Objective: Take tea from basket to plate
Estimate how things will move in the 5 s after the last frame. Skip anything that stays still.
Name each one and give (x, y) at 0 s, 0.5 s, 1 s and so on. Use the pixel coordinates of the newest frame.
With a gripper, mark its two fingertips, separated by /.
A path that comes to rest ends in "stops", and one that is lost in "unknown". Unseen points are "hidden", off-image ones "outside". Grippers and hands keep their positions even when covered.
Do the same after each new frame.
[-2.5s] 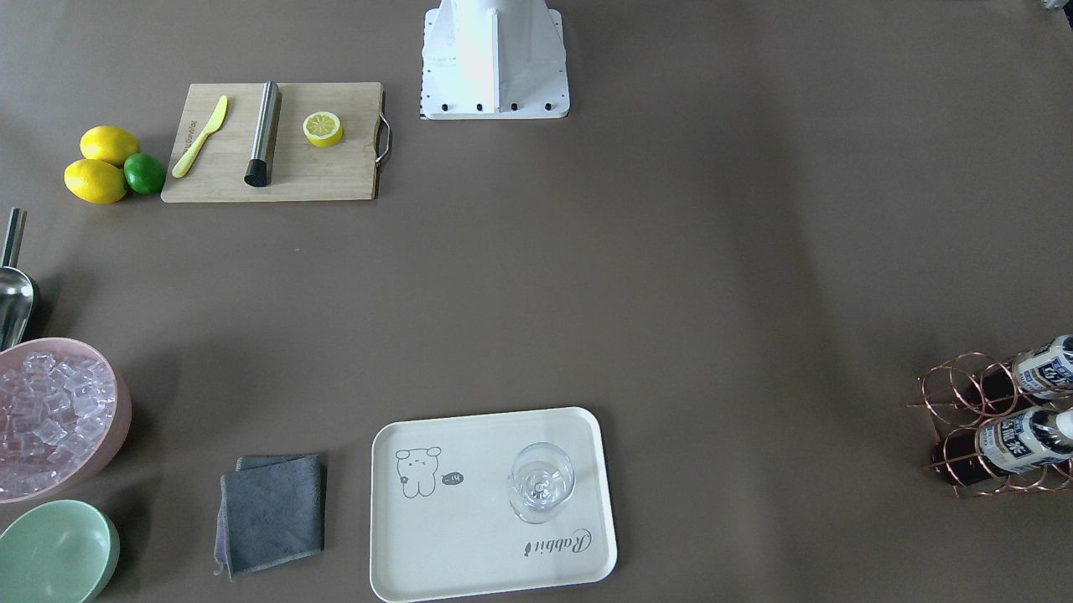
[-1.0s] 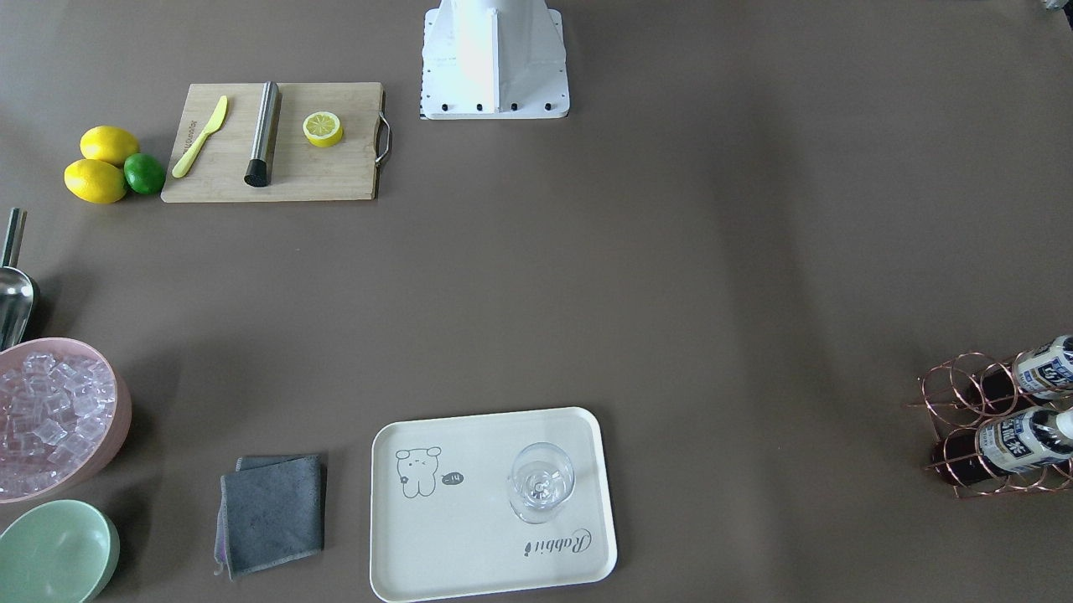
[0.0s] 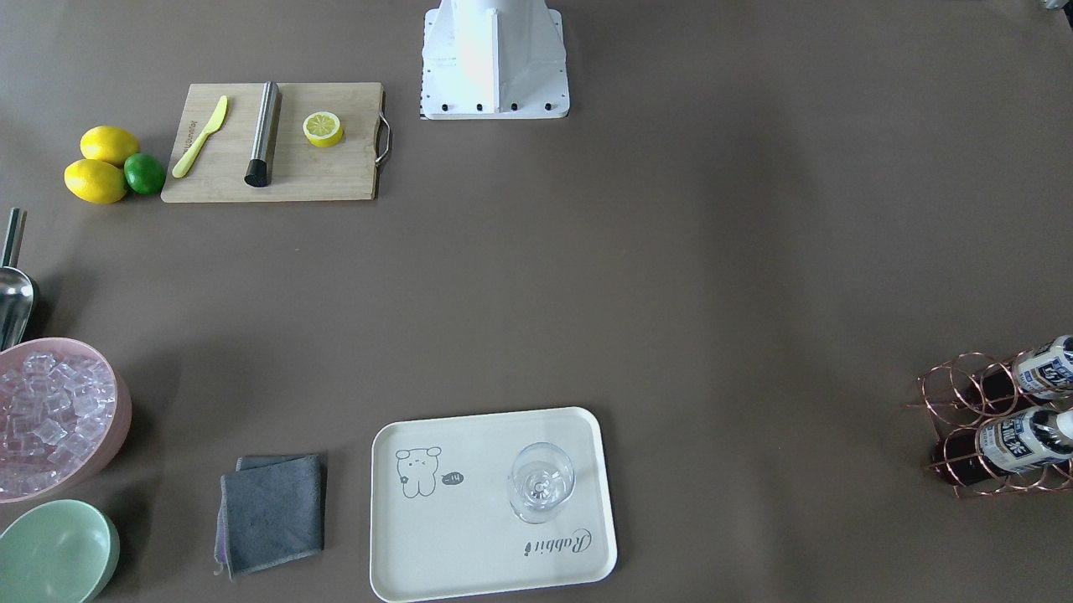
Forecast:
copper wire basket: (1023, 422) (1023, 422) (1023, 422) (1023, 422) (1023, 422) (1023, 422) (1023, 422) (1023, 416) (1023, 403) (1012, 370) (976, 329)
tea bottle with white cap: (1008, 444) (1008, 444) (1008, 444) (1008, 444) (1008, 444) (1008, 444) (1008, 444) (1009, 438) (1011, 426) (997, 390) (939, 345)
tea bottle with white cap: (1036, 373) (1036, 373) (1036, 373) (1036, 373) (1036, 373) (1036, 373) (1036, 373) (1037, 367) (1039, 352) (1025, 318) (988, 273)
tea bottle with white cap: hidden hidden hidden hidden hidden hidden hidden hidden hidden (1066, 397) (1048, 367)
robot's right gripper: outside outside outside outside outside outside outside outside outside outside (62, 260)/outside

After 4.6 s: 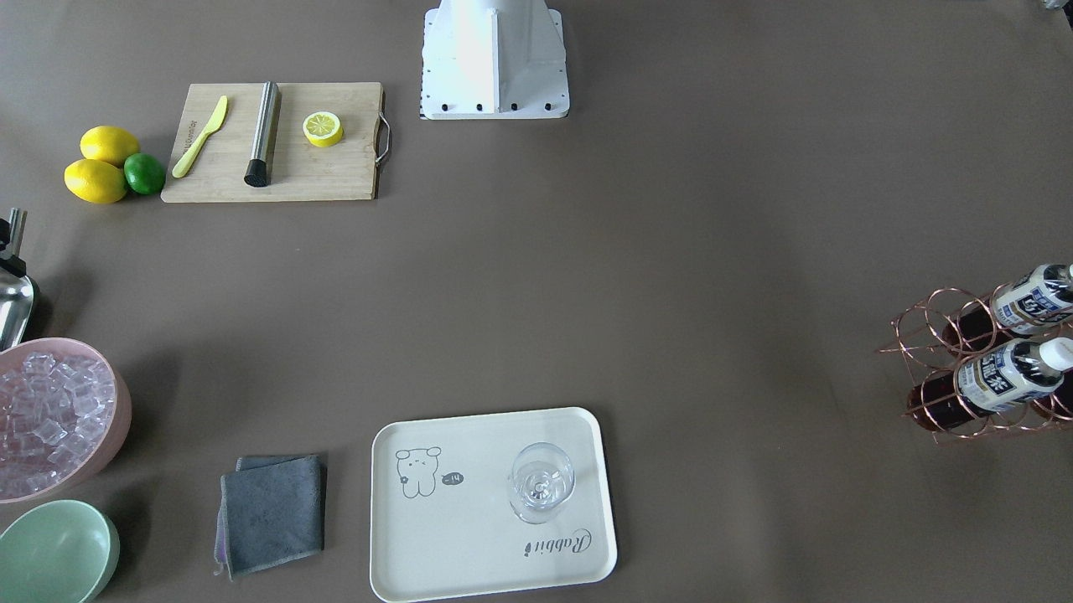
copper wire basket: (1009, 360) (965, 319) (851, 289) (731, 260) (657, 241) (600, 226) (543, 210) (524, 218) (519, 235) stops
tea bottle with white cap: (993, 380) (920, 332) (797, 308) (669, 286) (595, 270) (540, 256) (485, 243) (465, 249) (456, 262) stops
tea bottle with white cap: (1021, 308) (976, 260) (857, 240) (731, 222) (656, 207) (598, 193) (541, 178) (523, 187) (519, 205) stops
tea bottle with white cap: (1066, 397) (1042, 357) (925, 324) (800, 292) (724, 270) (667, 251) (610, 233) (591, 241) (584, 258) stops
robot's left gripper: outside outside (992, 203)/(981, 185) (814, 173)/(806, 156) (674, 136)/(669, 120) (598, 124)/(593, 109) (555, 140)/(550, 125) (534, 159)/(530, 144) stops
robot's right gripper: (20, 273)/outside (69, 256)/outside (108, 234)/(42, 291) (181, 205)/(126, 266) (207, 199)/(153, 261) (294, 203)/(243, 262) (400, 193)/(355, 250) (451, 174)/(406, 228) (468, 166)/(425, 220) (459, 182)/(413, 234) (477, 215)/(430, 266)

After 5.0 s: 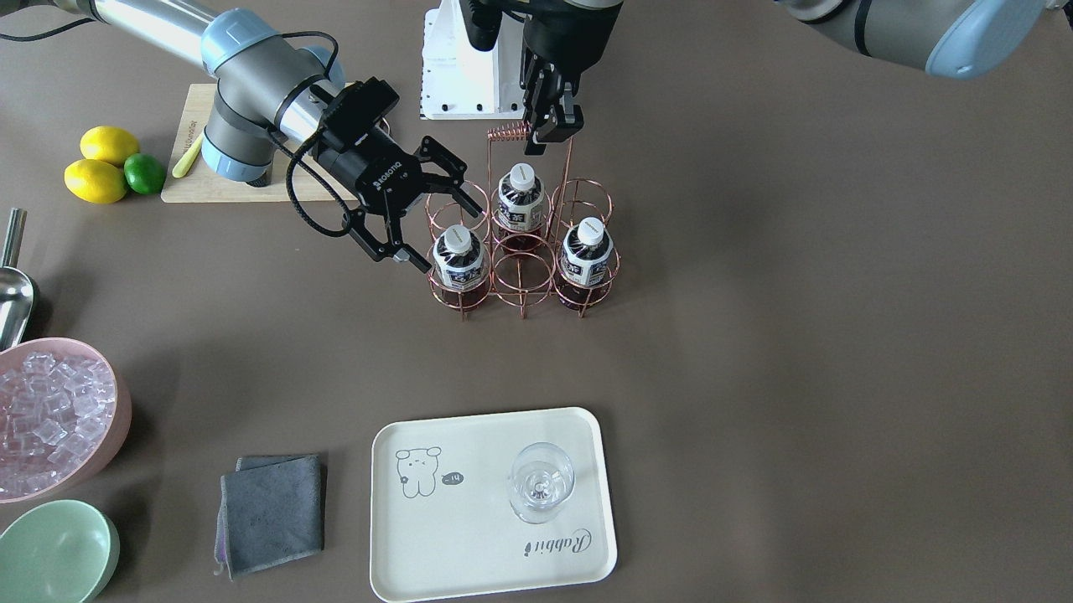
copper wire basket: (521, 235) (521, 233) (521, 231) (520, 230) (519, 231) (519, 233) (518, 236) (589, 258) (686, 289) (783, 319) (903, 358)
tea bottle with white cap: (459, 263) (459, 264) (458, 265) (462, 247) (439, 262) (406, 291) (373, 319) (375, 374) (390, 438) (404, 501) (412, 495)
tea bottle with white cap: (520, 203) (518, 201) (517, 200) (518, 198) (518, 200) (518, 203) (518, 207) (589, 225) (684, 249) (780, 274) (913, 314)
tea bottle with white cap: (587, 256) (587, 253) (587, 250) (586, 251) (586, 255) (586, 259) (587, 263) (666, 282) (773, 305) (880, 329) (978, 382)
robot's left gripper: (532, 162)/(528, 147) (532, 161)/(528, 147) (532, 160)/(528, 146) (532, 158)/(528, 144) (533, 156)/(529, 142) (536, 154)/(532, 140) (549, 158)/(544, 143) (577, 163)/(571, 148) (700, 185)/(688, 169) (925, 222)/(907, 204) outside
robot's right gripper: (479, 217)/(432, 268) (486, 228)/(442, 276) (480, 250)/(463, 269) (486, 231)/(468, 251) (495, 197)/(475, 217) (472, 204)/(447, 227) (390, 277)/(359, 302) (389, 414)/(355, 440) (417, 505)/(385, 527) (415, 510)/(385, 529) (432, 498)/(385, 528)

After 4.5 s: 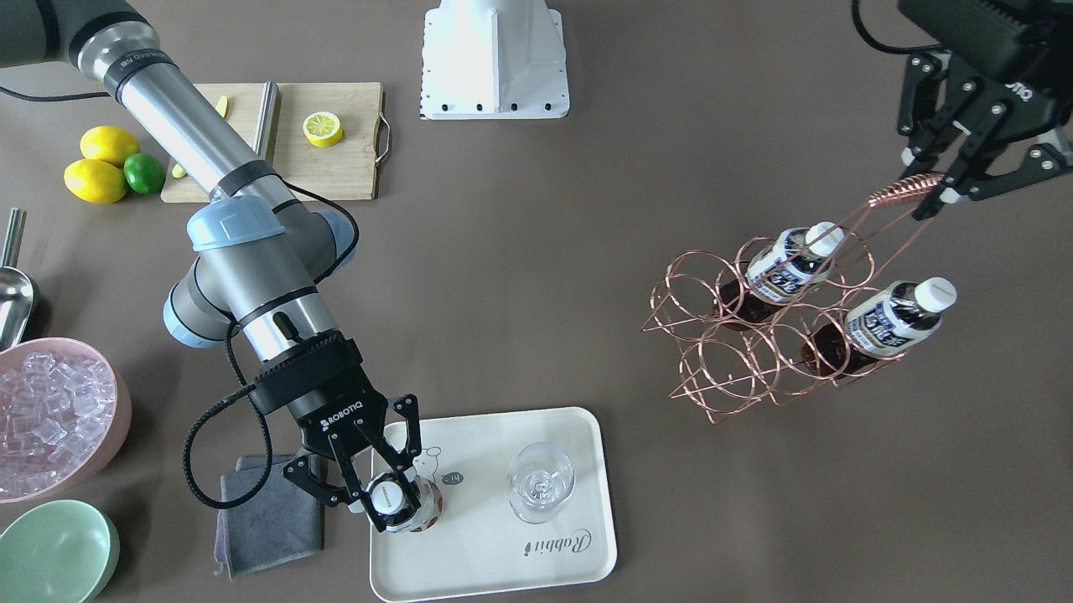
copper wire basket: (781, 318) (901, 357) (1010, 393) (1022, 399) (1034, 405) (1027, 410) stops
tea bottle with white cap: (778, 273) (911, 314) (1032, 351) (1042, 361) (1052, 371) (1044, 372) stops
tea bottle with white cap: (878, 328) (976, 381) (1065, 429) hidden hidden hidden hidden hidden hidden hidden hidden
robot's left gripper: (920, 221)/(903, 203) outside outside outside outside outside outside outside outside outside outside
robot's right gripper: (415, 510)/(385, 529) (432, 498)/(385, 528) (455, 472)/(375, 524) (423, 460)/(330, 522) (146, 494)/(38, 520) (9, 411)/outside outside outside outside outside outside

